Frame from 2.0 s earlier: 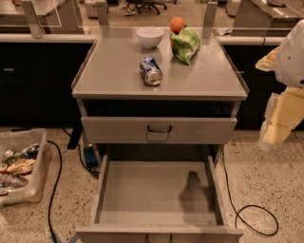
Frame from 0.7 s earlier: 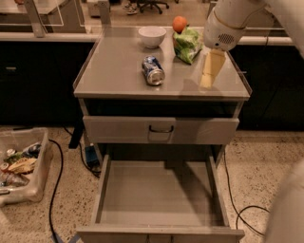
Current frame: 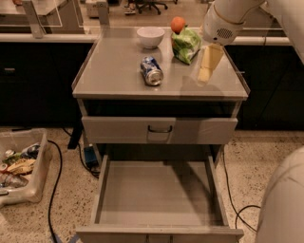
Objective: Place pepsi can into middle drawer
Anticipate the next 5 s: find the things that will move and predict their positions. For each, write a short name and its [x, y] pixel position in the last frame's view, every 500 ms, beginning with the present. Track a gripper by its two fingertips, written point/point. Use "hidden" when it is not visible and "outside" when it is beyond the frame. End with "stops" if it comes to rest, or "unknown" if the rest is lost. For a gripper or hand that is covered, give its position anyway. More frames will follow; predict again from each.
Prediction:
robot gripper with yellow fingers: [201, 84]/[199, 58] [188, 73]/[191, 50] [176, 63]/[185, 40] [172, 63]/[179, 41] [164, 65]/[173, 43] [157, 66]/[169, 45] [156, 67]/[169, 47] [149, 69]/[168, 51] [143, 71]/[163, 55] [143, 71]/[164, 55] [140, 74]/[162, 57]

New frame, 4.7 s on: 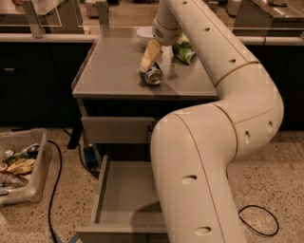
blue pepsi can: [151, 71] [151, 71] [151, 71] [151, 72] [149, 73] [147, 74] [149, 72] [153, 69] [156, 65] [156, 62] [156, 60]
robot gripper with yellow fingers: [143, 71]/[164, 55] [138, 75]/[161, 59] [133, 82]/[157, 65] [131, 88]/[153, 70] [135, 85]/[149, 72] [138, 83]/[146, 73] [140, 81]/[148, 70] [145, 79]/[151, 66] [148, 76]/[153, 62] [149, 73]/[152, 59] [149, 71]/[152, 56]

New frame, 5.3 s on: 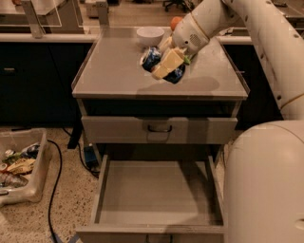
blue pepsi can: [163, 65] [161, 64] [154, 62] [157, 68] [161, 74] [159, 83] [155, 86] [152, 98] [151, 130] [149, 162] [147, 180]
robot gripper with yellow fingers: [156, 76]/[157, 61] [153, 76]/[155, 61] [146, 74]/[149, 58] [150, 81]/[151, 64] [154, 87]/[154, 70] [153, 97]/[151, 78] [149, 101]/[147, 82] [146, 112]/[144, 93] [146, 145]/[142, 125] [145, 178]/[141, 158] [143, 197]/[139, 176]

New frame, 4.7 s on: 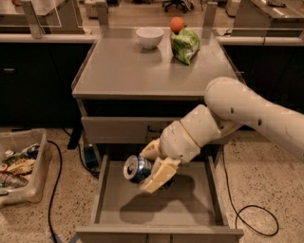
blue pepsi can: [149, 172] [146, 184] [143, 196] [141, 202] [138, 196] [138, 192] [144, 190] [152, 182] [153, 181] [149, 187] [147, 191]
robot gripper with yellow fingers: [145, 189]/[140, 168] [142, 201]/[138, 180] [139, 212]/[135, 192] [136, 217]/[134, 198] [132, 208]/[132, 192] [132, 202]/[134, 187] [138, 201]/[142, 187] [145, 194]/[149, 179] [146, 192]/[150, 178] [143, 198]/[147, 185] [141, 202]/[145, 189]

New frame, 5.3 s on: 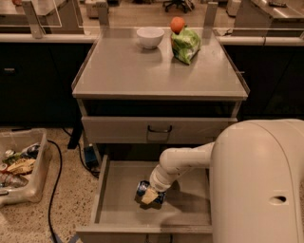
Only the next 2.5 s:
blue pepsi can: [151, 192] [156, 198] [158, 196] stops
robot gripper with yellow fingers: [145, 202]/[149, 190] [150, 207]/[155, 196] [152, 205]/[158, 194] [152, 204]/[159, 193] [152, 204]/[159, 191] [152, 203]/[160, 190]

